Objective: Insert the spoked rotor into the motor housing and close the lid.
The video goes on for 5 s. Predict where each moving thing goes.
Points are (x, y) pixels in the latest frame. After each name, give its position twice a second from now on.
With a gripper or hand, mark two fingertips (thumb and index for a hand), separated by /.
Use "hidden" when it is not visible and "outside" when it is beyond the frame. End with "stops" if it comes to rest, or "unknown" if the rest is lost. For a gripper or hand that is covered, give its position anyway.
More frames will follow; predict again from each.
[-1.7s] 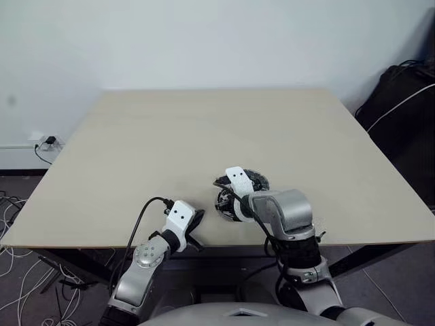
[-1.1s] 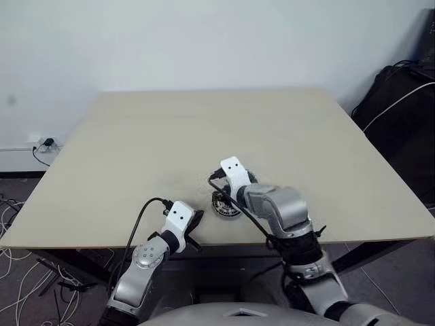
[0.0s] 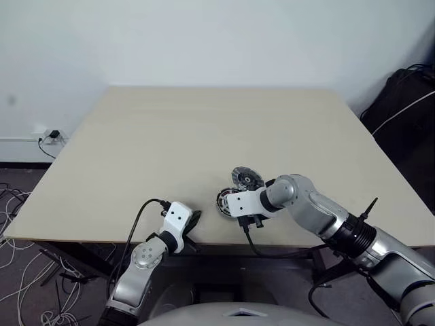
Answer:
gray hinged motor lid: (248, 180) (255, 181) (255, 183) (250, 185) (251, 185) (251, 185) (251, 185) (232, 192) (227, 195) (237, 194) (249, 193)
right gripper: (241, 202)/(246, 194) (247, 201)/(251, 194) (246, 199)/(249, 193) (235, 193)/(239, 188) (234, 187)/(237, 183) (243, 188)/(246, 185) (253, 189)/(256, 186) (226, 197)/(228, 194) (219, 205)/(222, 202) (215, 200)/(218, 198) (211, 192)/(214, 190)
human hand: outside outside outside outside outside outside outside outside (372, 209)/(374, 198) (335, 208)/(333, 193) (289, 206)/(282, 187)

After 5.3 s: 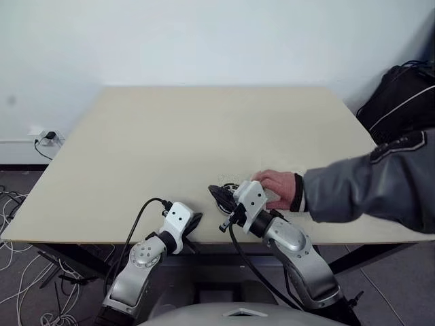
gray hinged motor lid: (256, 192) (256, 192) (256, 192) (256, 192) (241, 192) (233, 196) stops
right gripper: (209, 187)/(211, 185) (215, 177)/(217, 175) (286, 170)/(289, 168) (274, 194)/(277, 192) (246, 189)/(249, 187) (232, 192)/(235, 190) (228, 196)/(231, 194) (224, 197)/(245, 183) (217, 200)/(239, 185) stops
human hand: (261, 205)/(251, 183) (338, 247)/(346, 236) (430, 314)/(427, 302) outside outside outside outside outside outside outside outside

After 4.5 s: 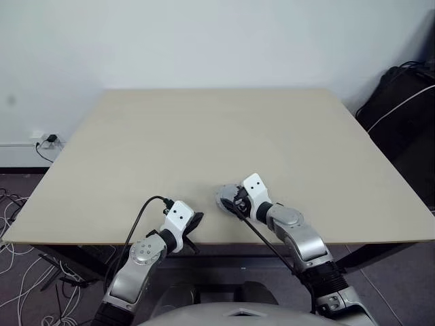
left gripper: (203, 213)/(200, 213) (203, 212)/(200, 212) (203, 212)/(200, 212) (203, 208)/(201, 208) (207, 191)/(204, 191) (215, 182)/(213, 182) (221, 189)/(219, 190) (224, 192)/(221, 193) (227, 192)/(224, 193) stops
right gripper: (220, 199)/(240, 186) (221, 198)/(240, 185) (221, 198)/(240, 184) (221, 198)/(240, 184) (221, 198)/(238, 184) (220, 198)/(238, 185) (220, 198)/(238, 185) (226, 203)/(244, 189) (239, 215)/(258, 199) (246, 200)/(258, 206) (238, 195)/(249, 208)

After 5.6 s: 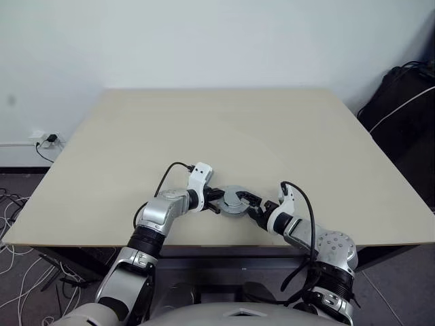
round gray motor housing: (234, 202) (233, 202) (232, 202) (230, 196) (227, 189) (220, 184) (214, 186) (208, 196) (203, 202) (199, 198) (183, 170)
gray hinged motor lid: (234, 198) (233, 198) (232, 198) (230, 192) (227, 184) (220, 179) (214, 182) (208, 191) (203, 198) (199, 194) (183, 168)
left gripper: (225, 193)/(222, 194) (223, 193)/(221, 194) (222, 193)/(220, 194) (210, 192)/(208, 194) (195, 191)/(195, 194) (192, 192)/(192, 197) (201, 188)/(201, 200) (202, 188)/(202, 204) (202, 190)/(201, 207) (200, 188)/(199, 202) (185, 161)/(183, 175)
right gripper: (236, 193)/(244, 209) (236, 192)/(244, 209) (238, 202)/(242, 211) (237, 197)/(240, 206) (235, 191)/(237, 200) (230, 186)/(230, 196) (224, 188)/(225, 199) (219, 197)/(221, 207) (214, 201)/(218, 212) (213, 200)/(220, 210) (219, 203)/(238, 196)

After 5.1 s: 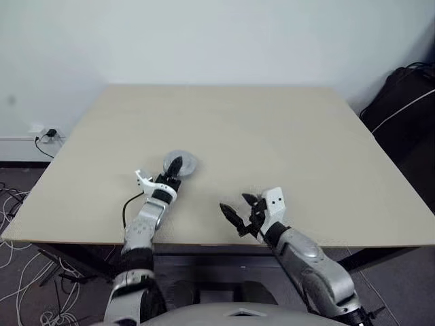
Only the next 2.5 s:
round gray motor housing: (180, 165) (186, 164) (187, 168) (185, 174) (187, 174) (190, 175)
gray hinged motor lid: (180, 162) (186, 161) (187, 165) (185, 171) (187, 171) (190, 171)
left gripper: (181, 156)/(180, 169) (187, 153)/(186, 167) (190, 155)/(188, 169) (183, 165)/(183, 178) (162, 180)/(176, 186) (141, 195)/(169, 194)
right gripper: (220, 203)/(242, 194) (226, 199)/(250, 188) (227, 202)/(251, 191) (230, 205)/(254, 195) (248, 207)/(275, 202) (266, 208)/(296, 208)

